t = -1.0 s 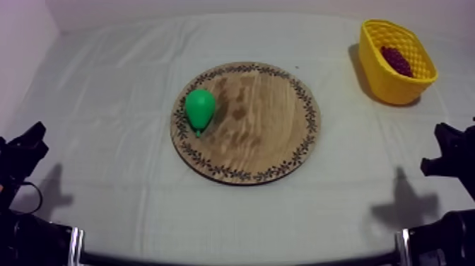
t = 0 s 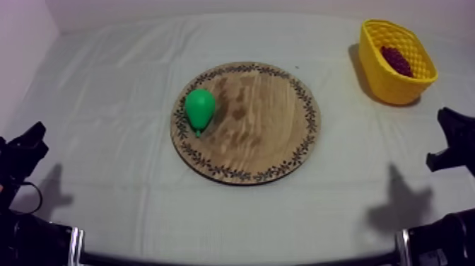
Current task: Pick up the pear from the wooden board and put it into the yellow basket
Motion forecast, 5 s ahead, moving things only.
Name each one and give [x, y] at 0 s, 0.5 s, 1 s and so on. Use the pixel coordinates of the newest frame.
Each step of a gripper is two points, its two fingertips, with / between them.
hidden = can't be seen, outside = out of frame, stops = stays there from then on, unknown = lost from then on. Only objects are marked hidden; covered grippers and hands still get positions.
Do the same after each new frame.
green pear: [200, 111] [200, 111] [200, 111] [200, 111] [200, 111] [200, 111] [200, 111] [200, 111] [200, 111] [200, 111] [209, 86]
robot's right gripper: [444, 115]/[445, 115] [439, 56]/[439, 56] [360, 16]/[360, 15] [279, 27]/[279, 26] [221, 46]/[221, 46] [199, 57]/[199, 57] [188, 74]/[210, 65] [178, 87]/[231, 66] [182, 111]/[228, 89] [187, 109]/[218, 95] [199, 81]/[229, 68]

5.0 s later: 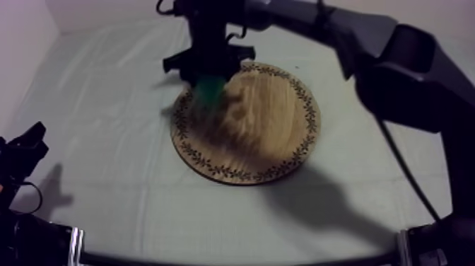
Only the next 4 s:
green pear: [209, 86] [303, 25] [388, 6] [405, 30] [406, 57] [407, 68] stops
robot's right gripper: [199, 81]/[229, 68] [280, 5]/outside outside [399, 46]/[425, 44] [383, 53]/[417, 49] [408, 39]/[441, 36] [429, 86]/[459, 81] [441, 128]/[446, 127] [435, 132]/[436, 132]

